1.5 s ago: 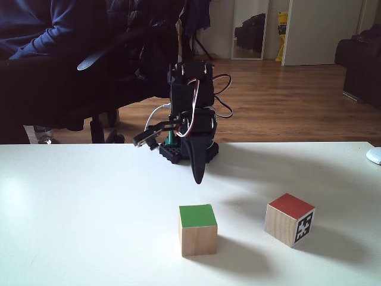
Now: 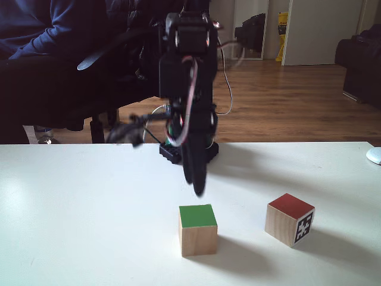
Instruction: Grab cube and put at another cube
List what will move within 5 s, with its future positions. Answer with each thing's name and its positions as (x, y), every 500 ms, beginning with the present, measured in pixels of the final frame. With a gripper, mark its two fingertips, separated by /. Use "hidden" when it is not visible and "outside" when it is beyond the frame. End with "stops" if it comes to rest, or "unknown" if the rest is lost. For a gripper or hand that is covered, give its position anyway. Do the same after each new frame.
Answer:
wooden cube with green top: (198, 230) (198, 230) (197, 229) (209, 220) (238, 200) (267, 184) (290, 184) (292, 190) (298, 188) (293, 185) (293, 189)
gripper: (201, 187)/(209, 204) (203, 201)/(213, 225) (203, 218)/(212, 244) (203, 224)/(209, 242) (222, 206)/(228, 218) (278, 181)/(295, 190) (290, 187)/(309, 197) (292, 190)/(313, 202) (296, 188)/(317, 200) (287, 191)/(313, 207) (285, 178)/(316, 195)

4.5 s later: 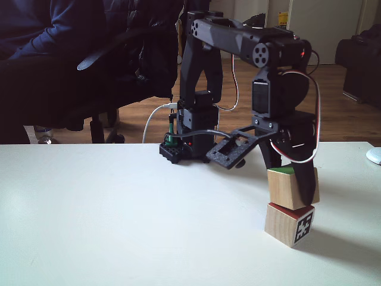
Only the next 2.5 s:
gripper: (287, 191)/(313, 207) (285, 178)/(316, 195) (247, 140)/(252, 131) (217, 188)/(217, 188) (211, 187)/(211, 187) (210, 187)/(210, 187)

